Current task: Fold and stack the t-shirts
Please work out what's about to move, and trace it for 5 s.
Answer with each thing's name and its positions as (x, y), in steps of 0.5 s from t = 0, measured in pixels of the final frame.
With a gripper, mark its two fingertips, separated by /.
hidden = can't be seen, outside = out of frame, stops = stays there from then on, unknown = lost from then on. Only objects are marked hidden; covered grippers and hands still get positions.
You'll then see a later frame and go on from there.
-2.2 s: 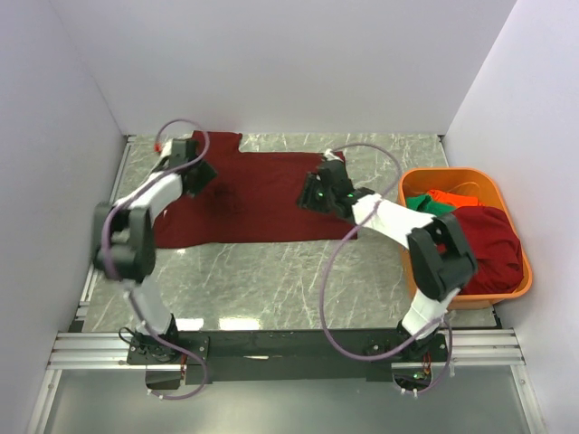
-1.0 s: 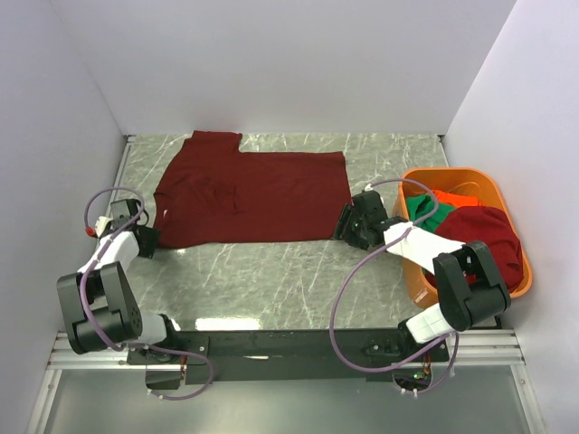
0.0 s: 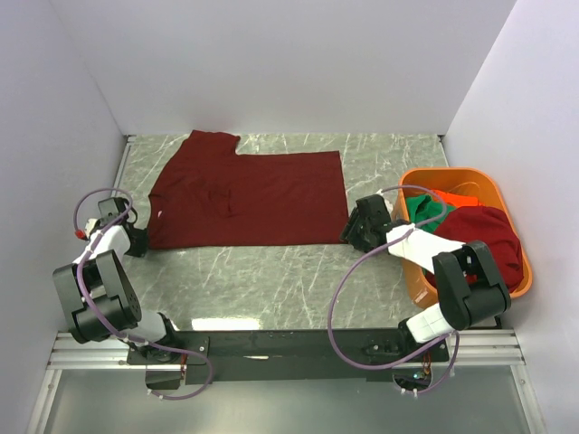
dark red t-shirt: (243, 196) (242, 198) (241, 213) (241, 225) stops
robot's left gripper: (145, 247)/(145, 247) (142, 249)/(142, 249) (129, 258)/(129, 258) (128, 282)/(132, 265) (121, 202)/(130, 182) (168, 155)/(184, 148) (183, 151)/(202, 147) (189, 154)/(202, 151) (197, 152)/(198, 152) (201, 151)/(201, 151) (203, 151)/(203, 151)
robot's right gripper: (341, 238)/(355, 245) (346, 241)/(346, 241) (353, 254)/(353, 254) (353, 269)/(359, 273) (348, 233)/(365, 240) (328, 184)/(344, 189) (317, 177)/(332, 182) (312, 179)/(326, 182) (317, 174)/(331, 179) (332, 181)/(345, 186) (335, 180)/(347, 185)

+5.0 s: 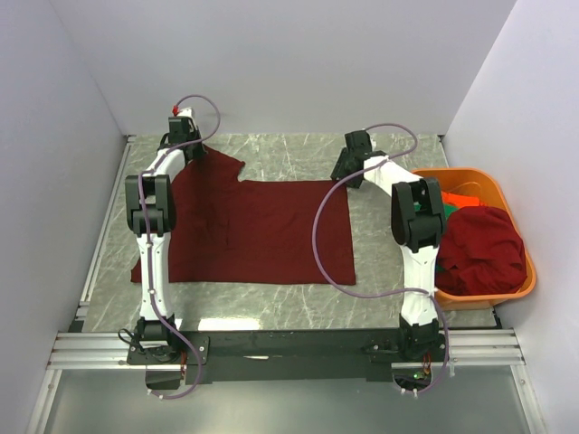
dark red t-shirt: (240, 228) (240, 227) (241, 224) (241, 223) (242, 224) (242, 226) (242, 228) (244, 237) (244, 242) stops
robot's left gripper: (203, 151)/(203, 151) (202, 149)/(202, 149) (199, 137)/(199, 137) (195, 137)/(195, 137) (184, 141)/(184, 141) (172, 145)/(172, 145) (168, 154)/(168, 154) (166, 189)/(166, 189) (158, 207)/(158, 207) (150, 213)/(150, 213) (157, 229)/(157, 229)
robot's right gripper: (335, 180)/(347, 185) (341, 182)/(343, 183) (344, 183)/(344, 183) (348, 185)/(348, 185) (352, 189)/(352, 189) (352, 190)/(352, 190) (351, 186)/(351, 186) (350, 206)/(350, 206) (353, 219)/(353, 219) (352, 223)/(352, 223) (347, 227)/(357, 232)

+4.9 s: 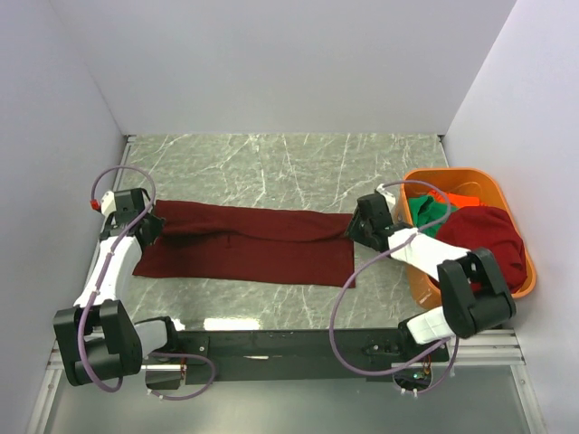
dark red t-shirt: (245, 244) (245, 244) (245, 244) (245, 244) (245, 244) (245, 244) (245, 244) (245, 244) (250, 236) (256, 233) (258, 233)
robot's left gripper: (157, 228)/(157, 228) (157, 230)/(157, 230) (159, 231)/(159, 231) (159, 231)/(159, 231) (154, 229)/(154, 229) (154, 233)/(154, 233) (149, 247)/(157, 232) (186, 234)/(191, 224) (197, 208)/(203, 199) (241, 172)/(253, 164) (244, 159)/(255, 151)
robot's right gripper: (347, 231)/(356, 235) (347, 230)/(358, 235) (347, 240)/(355, 245) (351, 240)/(351, 240) (352, 237)/(352, 237) (353, 243)/(353, 243) (344, 228)/(357, 233) (319, 229)/(332, 231) (317, 240)/(330, 243) (270, 293)/(283, 291) (279, 241)/(292, 242)

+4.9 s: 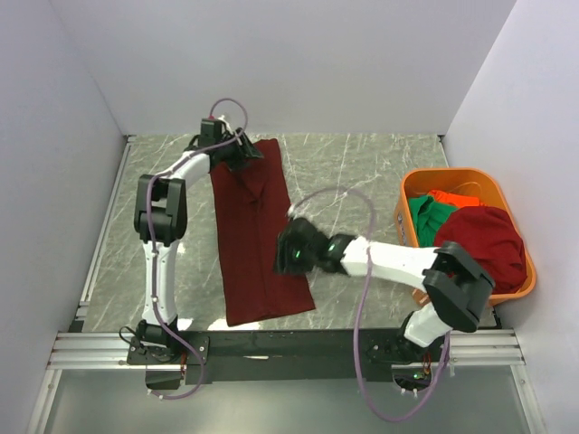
robot's left gripper: (250, 164)/(262, 156) (218, 164)/(226, 155) (202, 181)/(213, 172) (201, 184)/(211, 176) (201, 187)/(212, 179) (201, 189)/(212, 181) (203, 193)/(214, 186) (208, 193)/(218, 184) (205, 166)/(216, 158) (206, 171)/(217, 163) (205, 166)/(217, 159)
robot's right gripper: (274, 269)/(287, 268) (267, 173)/(276, 177) (256, 178)/(264, 184) (255, 177)/(260, 181) (250, 179)/(250, 179) (235, 188)/(235, 188) (232, 194)/(232, 194) (232, 201)/(239, 203) (232, 203)/(239, 204) (227, 205)/(238, 204) (228, 209)/(240, 206)

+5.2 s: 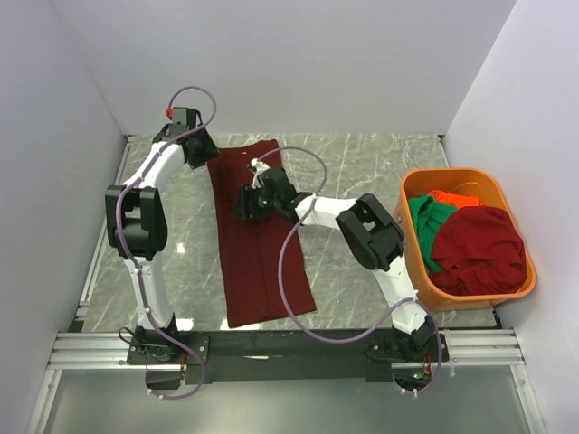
dark red t-shirt: (259, 234) (259, 234) (259, 234) (259, 234) (259, 234) (259, 234) (259, 234) (260, 236) (260, 234) (258, 215) (258, 208)
robot's left gripper: (206, 163)/(218, 156) (218, 181)/(226, 176) (215, 211)/(224, 202) (220, 273)/(229, 262) (219, 309)/(231, 299) (220, 320)/(228, 313) (228, 325)/(235, 319) (234, 321)/(234, 321) (239, 304)/(239, 304) (236, 250)/(236, 250) (231, 224)/(231, 224)
robot's right gripper: (232, 215)/(244, 212) (264, 187)/(277, 188) (300, 241)/(313, 244) (311, 291)/(324, 292) (307, 300)/(318, 301) (306, 303)/(314, 303) (307, 305)/(313, 305) (315, 312)/(315, 312) (313, 300)/(313, 300) (291, 244)/(291, 244) (287, 217)/(287, 217)

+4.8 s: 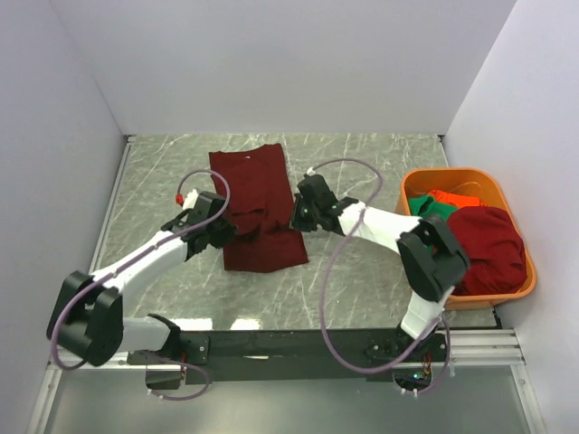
dark red t-shirt: (258, 209) (258, 206) (257, 203) (257, 203) (257, 203) (257, 202) (257, 202) (260, 209) (265, 221) stops
robot's left gripper: (235, 233)/(235, 233) (230, 222)/(230, 222) (226, 207)/(226, 207) (220, 208)/(225, 202) (222, 196)/(222, 196) (242, 196)/(242, 196) (242, 198)/(242, 198) (247, 202)/(247, 202) (246, 219)/(246, 219) (238, 217)/(238, 217) (229, 221)/(229, 221)
robot's right gripper: (288, 226)/(288, 226) (289, 211)/(289, 211) (290, 194)/(290, 194) (289, 196)/(289, 196) (285, 187)/(295, 190) (266, 196)/(272, 197) (273, 196)/(278, 199) (278, 203)/(283, 206) (286, 217)/(291, 220) (289, 220)/(294, 223) (290, 213)/(295, 216)

